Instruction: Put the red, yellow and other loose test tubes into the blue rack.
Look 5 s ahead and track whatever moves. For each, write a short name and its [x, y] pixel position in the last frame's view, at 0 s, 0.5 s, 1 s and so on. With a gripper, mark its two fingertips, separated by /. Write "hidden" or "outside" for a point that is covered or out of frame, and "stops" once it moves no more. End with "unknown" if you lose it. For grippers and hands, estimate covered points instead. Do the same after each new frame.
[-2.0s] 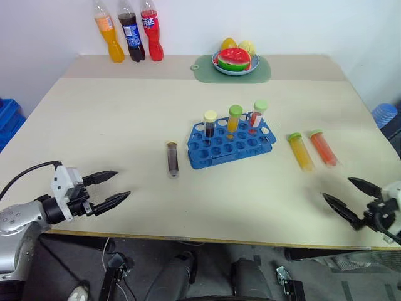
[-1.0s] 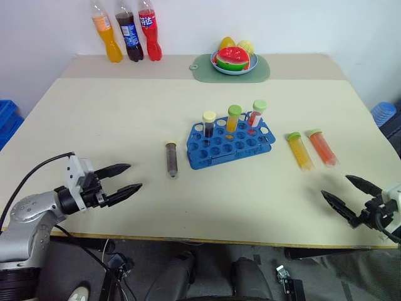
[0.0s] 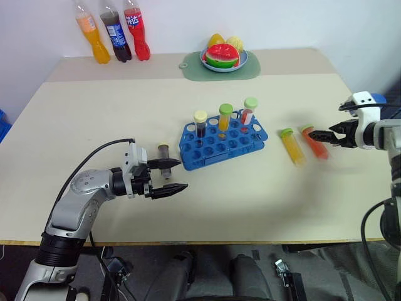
red test tube with green cap: [315, 142] [313, 144] [316, 124] [274, 124] [253, 119] [255, 115] [253, 118] [252, 129] stops
yellow test tube with green cap: [293, 147] [293, 147] [290, 147] [272, 149] [251, 154] [251, 154] [249, 154] [248, 156] [249, 155] [252, 155] [254, 153]
white-labelled tube of red liquid: [247, 114] [248, 114] [246, 114] [245, 113] [244, 114] [244, 115] [242, 115] stops
left gripper: [182, 162]/[188, 185] [171, 166]/[182, 187] [172, 164]/[184, 184] [172, 161]/[184, 180] [172, 160]/[183, 179] [171, 162]/[183, 181] [171, 162]/[183, 181] [172, 162]/[184, 181] [174, 163]/[185, 182] stops
right gripper: [308, 134]/[328, 128] [302, 142]/[315, 135] [305, 125]/[316, 116] [266, 121]/[280, 116] [246, 113]/[261, 112] [248, 109]/[263, 108] [247, 111]/[261, 111] [233, 122]/[262, 121] [244, 133]/[268, 124] [247, 147]/[266, 144] [254, 153]/[266, 150]

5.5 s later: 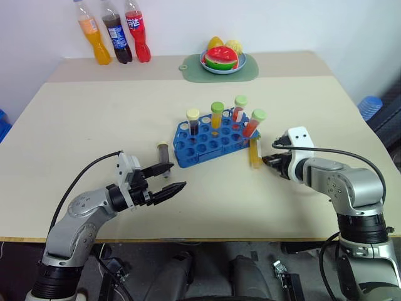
red test tube with green cap: [251, 127] [251, 127] [251, 127] [249, 126] [249, 126] [248, 126] [240, 126] [244, 127] [243, 126] stops
yellow test tube with green cap: [255, 152] [249, 150] [247, 150] [247, 150] [246, 150] [244, 150] [246, 151] [254, 156] [254, 177] [221, 129] [212, 117]
blue test tube rack: [215, 138] [215, 138] [214, 138] [213, 137] [212, 137] [211, 137] [205, 137] stops
cream-capped tube of black liquid: [194, 125] [194, 125] [193, 125] [191, 125] [191, 125] [190, 125] [183, 125] [187, 125] [186, 125] stops
green-capped tube of amber liquid: [216, 119] [216, 119] [216, 119] [214, 118] [214, 118] [213, 118] [206, 118] [210, 118] [209, 118] [207, 118] [206, 118]
white-labelled tube of red liquid: [238, 112] [238, 112] [237, 112] [236, 112] [235, 112] [235, 112] [228, 112] [232, 112] [232, 112] stops
right gripper: [262, 159]/[266, 157] [254, 157]/[259, 155] [247, 137]/[252, 134] [238, 145]/[244, 143] [236, 147]/[245, 144] [233, 149]/[245, 146] [238, 148]/[249, 146] [247, 157]/[259, 154] [246, 181]/[256, 170] [212, 130]/[227, 123] [202, 115]/[217, 112]

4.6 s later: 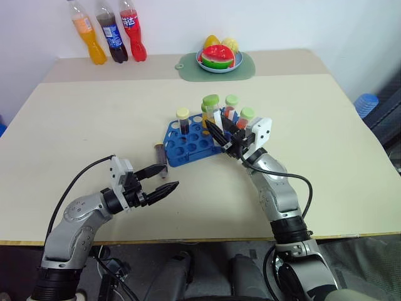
red test tube with green cap: [241, 125] [240, 125] [239, 125] [238, 125] [238, 125] [239, 125] [240, 126] [244, 126] [245, 124] [247, 124] [251, 125]
yellow test tube with green cap: [215, 119] [212, 118] [209, 121] [210, 121] [210, 121] [209, 122] [211, 124] [219, 130] [223, 134] [225, 134] [229, 134]
blue test tube rack: [206, 137] [206, 137] [205, 137] [204, 137] [204, 137] [204, 138] [205, 138] [208, 140] [210, 139] [212, 139] [216, 139]
cream-capped tube of black liquid: [184, 125] [183, 125] [182, 125] [181, 125] [181, 125] [181, 125] [183, 126] [187, 128] [189, 128] [191, 128] [195, 127]
green-capped tube of amber liquid: [207, 118] [206, 118] [205, 118] [204, 118] [204, 119] [204, 119] [205, 119] [209, 120] [211, 119] [213, 119] [217, 119]
white-labelled tube of red liquid: [229, 112] [229, 112] [227, 112] [227, 112] [226, 112] [227, 113] [228, 113] [231, 112] [231, 111] [233, 111] [237, 112]
left gripper: [167, 165]/[179, 182] [166, 165]/[180, 181] [167, 165]/[180, 181] [168, 164]/[182, 180] [169, 165]/[182, 181] [168, 168]/[181, 184] [167, 169]/[180, 185] [167, 164]/[181, 180] [157, 160]/[173, 168] [148, 153]/[164, 156] [160, 145]/[170, 151]
right gripper: [205, 120]/[221, 114] [202, 116]/[217, 112] [200, 120]/[214, 114] [200, 122]/[215, 113] [200, 121]/[215, 113] [201, 124]/[215, 118] [204, 127]/[216, 123] [211, 133]/[228, 125] [225, 149]/[246, 131] [248, 171]/[266, 150] [259, 178]/[278, 156]

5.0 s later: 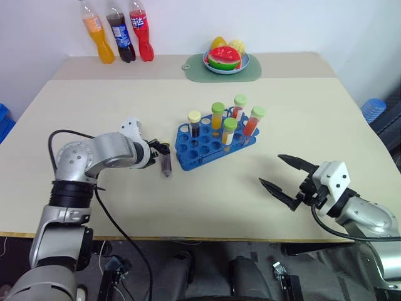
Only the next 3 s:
dark test tube with cream cap: [165, 159] [168, 159] [179, 149] [198, 133] [208, 130] [209, 138] [209, 145]
left gripper: [160, 145]/[170, 151] [162, 153]/[173, 149] [175, 143]/[186, 141] [195, 122]/[207, 129] [205, 121]/[220, 131] [204, 131]/[223, 145] [202, 137]/[221, 156]
right gripper: [259, 178]/[278, 156] [265, 191]/[282, 165] [264, 192]/[282, 166] [262, 191]/[281, 166] [265, 190]/[285, 165] [267, 188]/[289, 164] [268, 186]/[291, 162]

